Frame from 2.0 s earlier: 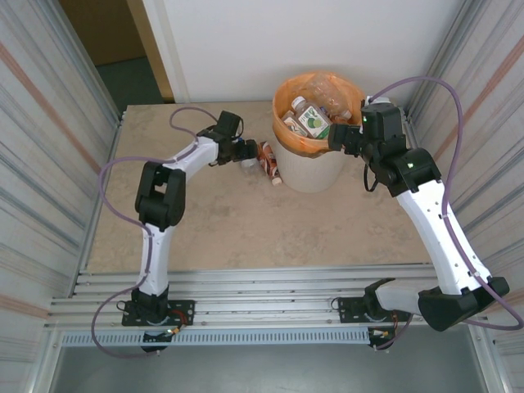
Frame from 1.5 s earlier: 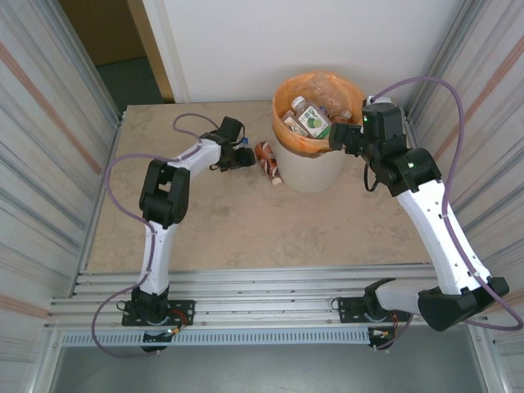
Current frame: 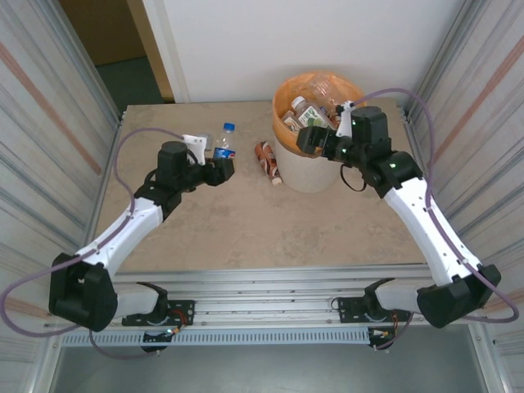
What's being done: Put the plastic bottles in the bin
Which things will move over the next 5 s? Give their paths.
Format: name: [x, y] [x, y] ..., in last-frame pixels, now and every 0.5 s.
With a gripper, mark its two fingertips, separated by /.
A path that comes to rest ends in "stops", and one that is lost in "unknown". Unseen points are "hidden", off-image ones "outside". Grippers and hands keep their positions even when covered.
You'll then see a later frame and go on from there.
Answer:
clear bottle with blue cap: [224, 149] [236, 149] [235, 148] [238, 149] [259, 137] [296, 114] [325, 105] [339, 98] [332, 96] [333, 105] [334, 108]
robot's left gripper: [221, 161]/[234, 163] [231, 159]/[243, 166] [231, 159]/[244, 166] [239, 162]/[250, 171] [232, 156]/[253, 173] [214, 150]/[239, 165] [209, 150]/[236, 163] [208, 151]/[235, 163] [208, 151]/[235, 163] [208, 151]/[236, 163] [202, 154]/[230, 160]
robot's right gripper: [301, 136]/[326, 141] [242, 147]/[262, 146] [231, 149]/[249, 147] [230, 154]/[243, 151] [242, 145]/[255, 142] [311, 96]/[329, 93] [332, 86]/[350, 82] [334, 96]/[350, 92] [325, 102]/[349, 94] [322, 94]/[345, 89] [318, 91]/[344, 87]

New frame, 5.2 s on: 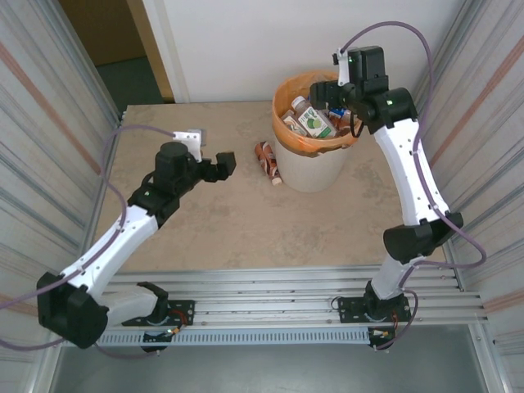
red-brown bottle with cream cap: [268, 162] [268, 162] [268, 162] [268, 162] [264, 163] [254, 165] [243, 167] [235, 162] [235, 162] [235, 162] [241, 157]
robot's left gripper: [203, 152]/[231, 154] [223, 153]/[248, 150] [243, 158]/[264, 153] [250, 163]/[270, 160] [250, 161]/[270, 158] [247, 165]/[262, 163] [235, 171]/[248, 168] [228, 162]/[241, 161] [227, 158]/[239, 161] [236, 157]/[246, 163] [239, 156]/[249, 164]
robot's right gripper: [319, 92]/[349, 88] [333, 122]/[368, 121] [342, 135]/[378, 137] [346, 140]/[383, 143] [338, 143]/[374, 145] [336, 141]/[371, 145] [329, 140]/[363, 143] [304, 136]/[333, 142] [258, 143]/[279, 147] [231, 144]/[250, 142] [226, 150]/[241, 148]

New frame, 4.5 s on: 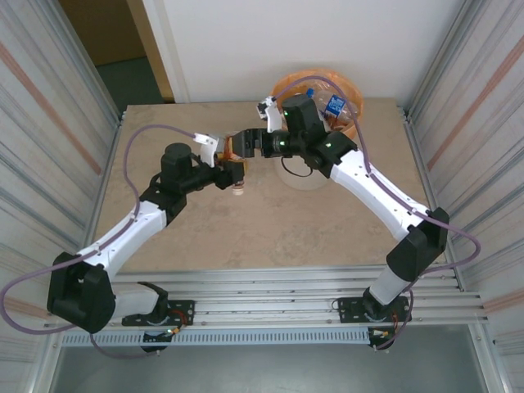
red-brown bottle with cream cap: [235, 162] [241, 157] [247, 152] [277, 105] [306, 87] [299, 98] [294, 109] [291, 112] [284, 114] stops
robot's left gripper: [236, 157]/[246, 163] [239, 156]/[249, 164] [232, 150]/[251, 167] [209, 143]/[234, 159] [197, 146]/[225, 155] [196, 148]/[223, 155] [198, 149]/[225, 156] stops
robot's right gripper: [231, 144]/[250, 142] [226, 151]/[241, 148] [234, 149]/[247, 146] [268, 93]/[285, 89] [297, 79]/[314, 76] [289, 91]/[305, 87] [284, 103]/[306, 96] [282, 97]/[308, 88] [286, 85]/[306, 80] [275, 99]/[288, 94] [280, 94]/[294, 91]

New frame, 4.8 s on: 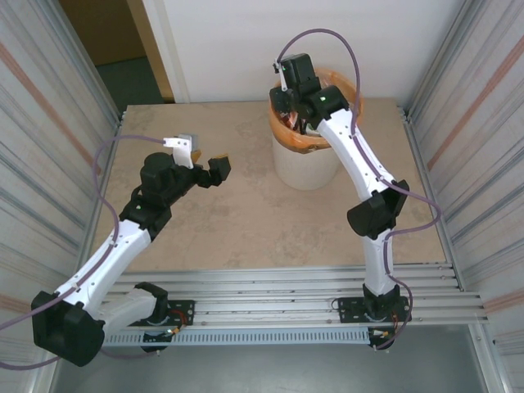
robot's left gripper: [201, 151]/[227, 157] [200, 151]/[227, 156] [200, 151]/[226, 156] [194, 151]/[221, 155] [165, 162]/[196, 161] [139, 182]/[171, 174] [140, 193]/[170, 188] [151, 191]/[181, 191] [165, 190]/[193, 194] [162, 178]/[189, 182] [165, 181]/[191, 184]
robot's right gripper: [279, 96]/[292, 92] [280, 93]/[297, 89] [275, 87]/[304, 80] [284, 101]/[316, 93] [339, 143]/[377, 143] [374, 185]/[407, 197] [369, 192]/[399, 204] [366, 186]/[395, 196] [357, 181]/[385, 187] [355, 182]/[383, 185] [352, 177]/[379, 181]

